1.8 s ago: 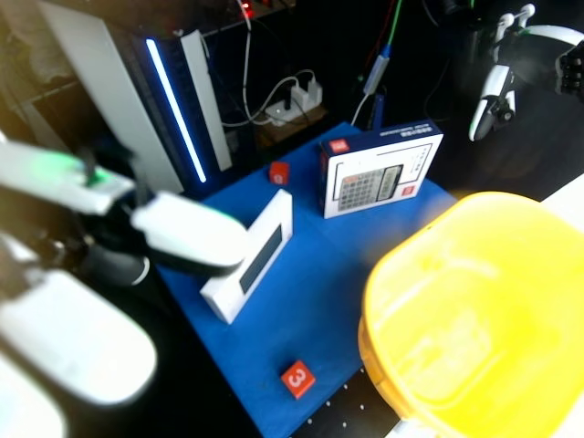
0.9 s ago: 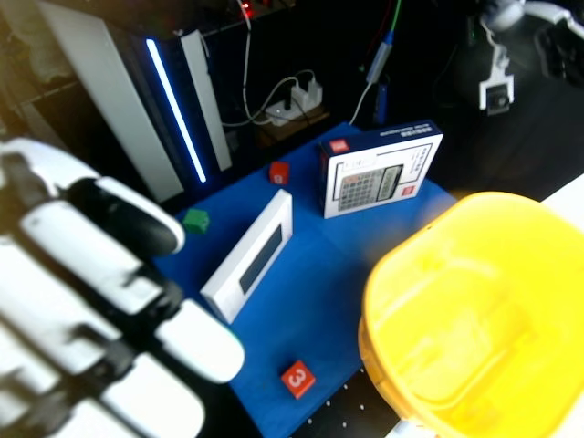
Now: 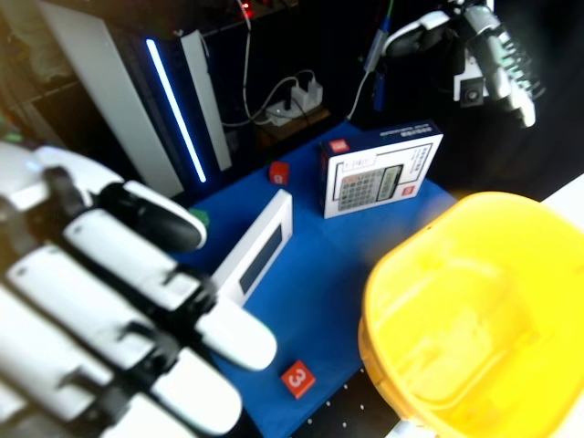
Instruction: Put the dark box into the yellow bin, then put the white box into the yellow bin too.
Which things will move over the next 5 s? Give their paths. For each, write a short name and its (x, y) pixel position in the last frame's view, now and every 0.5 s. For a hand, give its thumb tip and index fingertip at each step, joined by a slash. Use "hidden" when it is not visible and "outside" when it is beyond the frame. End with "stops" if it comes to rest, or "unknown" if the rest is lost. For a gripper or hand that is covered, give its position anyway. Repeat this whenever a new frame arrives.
dark blue and white calculator box: (379, 169) (379, 169) (379, 169) (379, 169) (376, 168) (376, 165) (387, 147) (422, 128) (480, 133) (534, 142) (517, 133)
left robot hand: (198, 239)/(269, 357) (205, 249)/(286, 347) (209, 246)/(290, 344) (210, 244)/(287, 344) (209, 246)/(289, 342) (208, 247)/(288, 344) (214, 241)/(294, 340) (235, 231)/(318, 316) (266, 227)/(350, 297) (290, 219)/(381, 278) (310, 210)/(398, 259)
right robot hand: (386, 50)/(507, 104) (367, 80)/(454, 128) (362, 107)/(433, 156) (352, 105)/(433, 171) (372, 120)/(399, 171) (389, 123)/(383, 166) (406, 97)/(400, 141) (437, 69)/(445, 111) (476, 64)/(516, 102) (513, 59)/(582, 100) (516, 68)/(576, 130)

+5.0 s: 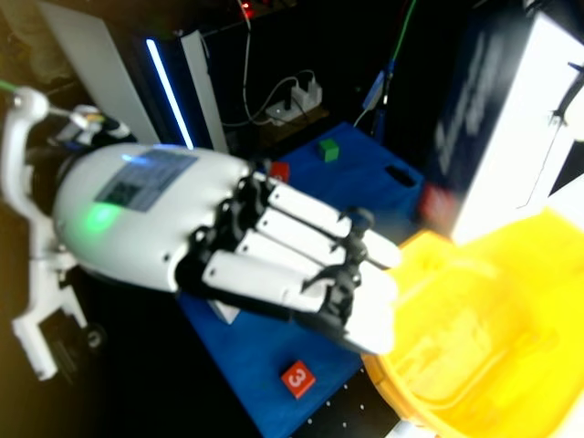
dark blue and white calculator box: (517, 133) (511, 166) (485, 287) (474, 336) (470, 333) stops
white box with dark panel: (249, 255) (249, 255) (249, 255) (249, 255) (249, 255) (249, 255) (249, 255) (249, 255) (249, 255) (253, 253) (273, 240)
left robot hand: (310, 210)/(398, 259) (333, 190)/(420, 224) (331, 190)/(419, 223) (313, 189)/(397, 212) (287, 189)/(365, 206) (271, 191)/(341, 209) (259, 196)/(324, 214) (254, 207)/(312, 228) (249, 219)/(301, 242) (248, 226)/(294, 248) (263, 215)/(306, 226)
right robot hand: (516, 68)/(576, 130) (500, 99)/(582, 132) (495, 116)/(582, 145) (488, 118)/(582, 142) (483, 120)/(582, 137) (482, 117)/(582, 131) (485, 101)/(582, 119) (504, 75)/(582, 98) (523, 49)/(582, 76) (537, 29)/(582, 60) (531, 36)/(582, 66)

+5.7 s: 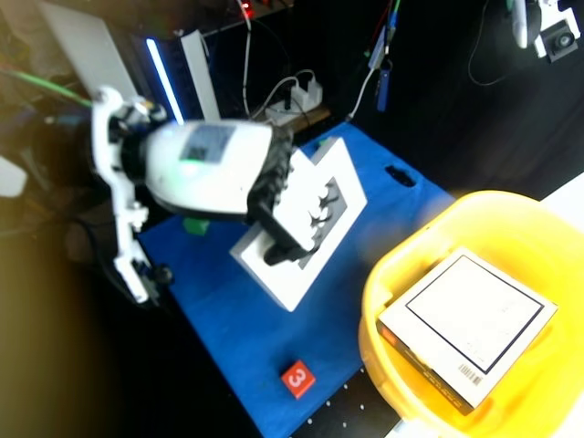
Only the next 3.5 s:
white box with dark panel: (301, 223) (322, 206) (340, 212) (403, 229) (477, 278) (471, 353) stops
left robot hand: (285, 199)/(324, 194) (287, 192)/(349, 166) (297, 210)/(376, 157) (365, 206)/(477, 152) (399, 195)/(581, 126) (349, 175)/(573, 66) (282, 160)/(547, 59) (242, 151)/(531, 55)
right robot hand: (523, 46)/(582, 73) (518, 55)/(582, 82) (493, 67)/(582, 91) (462, 55)/(582, 76) (450, 48)/(582, 71) (444, 47)/(582, 70) (453, 49)/(582, 75) (458, 50)/(582, 78)

